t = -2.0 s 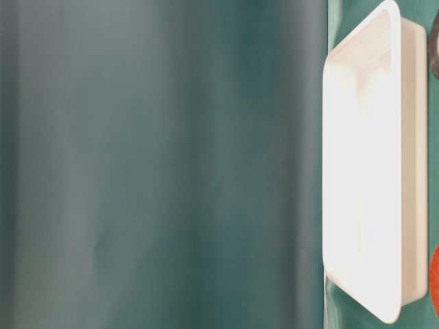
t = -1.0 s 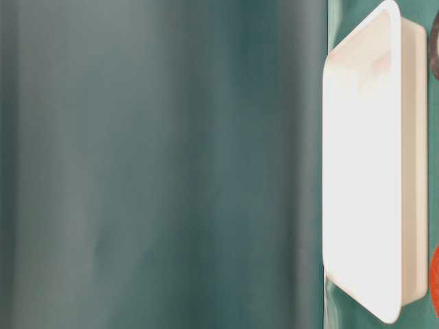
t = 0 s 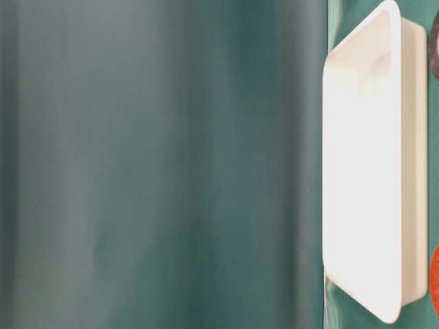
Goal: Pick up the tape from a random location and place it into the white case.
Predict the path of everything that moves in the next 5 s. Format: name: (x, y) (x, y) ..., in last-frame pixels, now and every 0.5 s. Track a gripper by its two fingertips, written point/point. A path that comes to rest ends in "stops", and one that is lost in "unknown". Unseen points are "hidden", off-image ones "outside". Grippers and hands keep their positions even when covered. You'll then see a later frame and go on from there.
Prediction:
left gripper: outside outside (103, 268)/(97, 266) (106, 170)/(101, 167) (187, 183)/(178, 176) (273, 234)/(265, 212) (282, 229)/(272, 210) (317, 228)/(297, 209) (402, 236)/(358, 214) (438, 243)/(436, 219) outside

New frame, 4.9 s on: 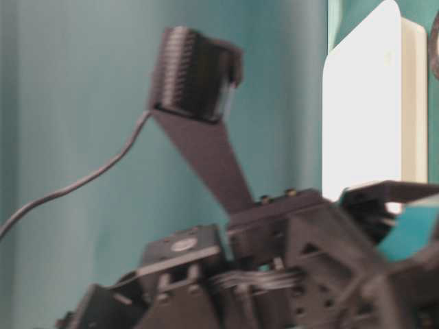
teal tape roll: hidden hidden hidden hidden hidden hidden (74, 259) (62, 270) (58, 273) (69, 256) (96, 222)
left gripper: outside outside outside outside outside outside (120, 254)/(150, 239) (107, 264)/(134, 251) (103, 267)/(129, 255) (112, 252)/(134, 242) (131, 221)/(145, 217)

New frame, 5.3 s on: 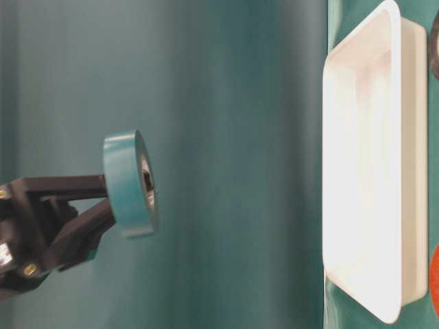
teal tape roll: (131, 184) (143, 188) (152, 182) (158, 166) (167, 166) (302, 166) (357, 171) (366, 172) (374, 172) (382, 173) (382, 173)
left gripper: (152, 188)/(157, 191) (158, 190)/(162, 193) (163, 184)/(166, 185) (167, 169)/(171, 169) (176, 169)/(180, 169) (312, 171)/(314, 169) (367, 176)/(368, 173) (322, 176)/(320, 178) (276, 177)/(271, 183) (229, 177)/(222, 188) (192, 183)/(188, 193)

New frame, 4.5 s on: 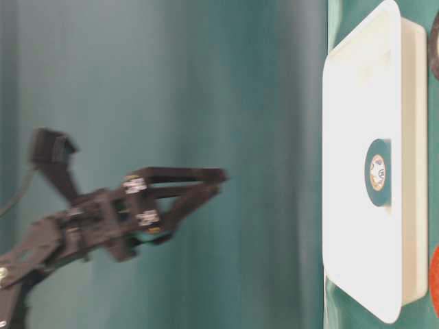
left gripper: (228, 177)/(220, 188) (191, 184)/(187, 194) (169, 197)/(170, 198) (160, 215)/(163, 202) (123, 271)/(126, 260) outside outside outside outside outside outside

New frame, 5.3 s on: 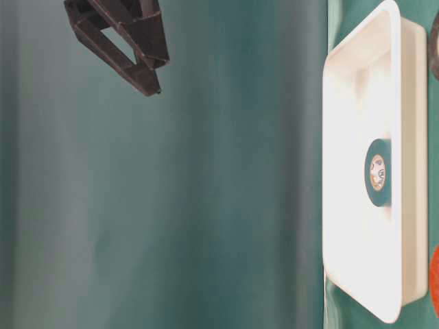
right gripper: (160, 92)/(169, 62) (187, 80)/(193, 47) (247, 65)/(262, 32) (251, 59)/(268, 25) (254, 54)/(273, 19) (275, 51)/(297, 18) (365, 39)/(395, 10) (438, 38)/(438, 14) (438, 41)/(438, 24) (438, 40)/(438, 31) (438, 33)/(438, 29)

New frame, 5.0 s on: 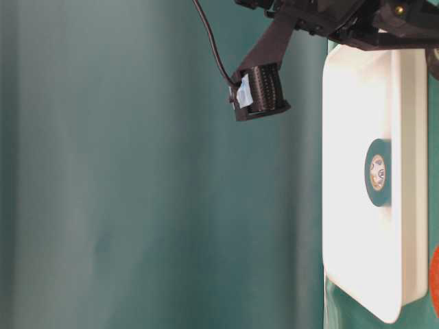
black tape roll: (436, 45) (436, 45) (385, 38) (279, 40) (206, 26) (185, 21) (185, 22) (185, 29) (191, 28) (197, 43) (203, 83)
right gripper: (438, 33)/(438, 29) (438, 33)/(438, 29) (402, 27)/(416, 21) (292, 31)/(303, 25) (215, 16)/(224, 9) (193, 8)/(201, 2) (193, 11)/(201, 5) (194, 23)/(200, 20) (199, 30)/(205, 29) (204, 45)/(210, 45) (211, 86)/(217, 86)

